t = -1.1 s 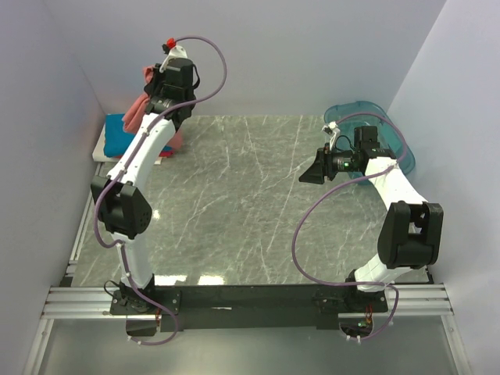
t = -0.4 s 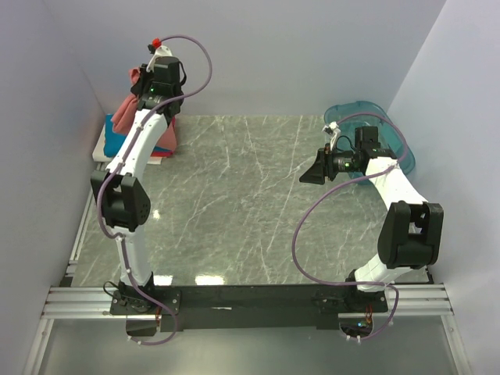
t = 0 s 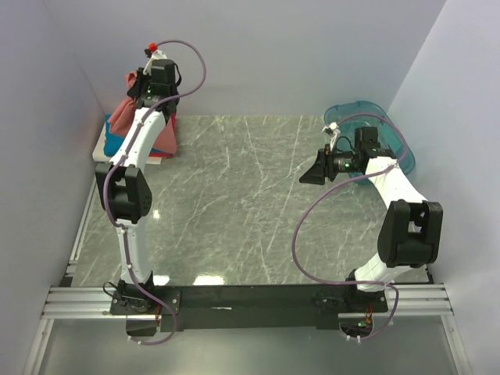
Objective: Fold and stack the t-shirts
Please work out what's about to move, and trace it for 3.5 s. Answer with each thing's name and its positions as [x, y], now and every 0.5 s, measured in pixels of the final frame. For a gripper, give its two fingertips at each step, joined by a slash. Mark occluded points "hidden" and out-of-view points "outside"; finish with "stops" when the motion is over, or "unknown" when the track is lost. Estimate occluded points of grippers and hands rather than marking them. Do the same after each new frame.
salmon pink folded t-shirt: [143, 120] [138, 121] [136, 125] [132, 128] stops
robot's left gripper: [131, 93]/[131, 93] [124, 89]/[124, 89] [119, 100]/[119, 100] [99, 109]/[122, 106] [86, 92]/[112, 80] [116, 124]/[143, 115] [168, 154]/[194, 154] [165, 164]/[194, 165]
robot's right gripper: [299, 179]/[305, 175] [299, 181]/[304, 177] [299, 182]/[304, 178] [299, 183]/[304, 179] [299, 183]/[304, 179] [311, 177]/[322, 169] [347, 165]/[372, 164] [367, 159]/[394, 166]

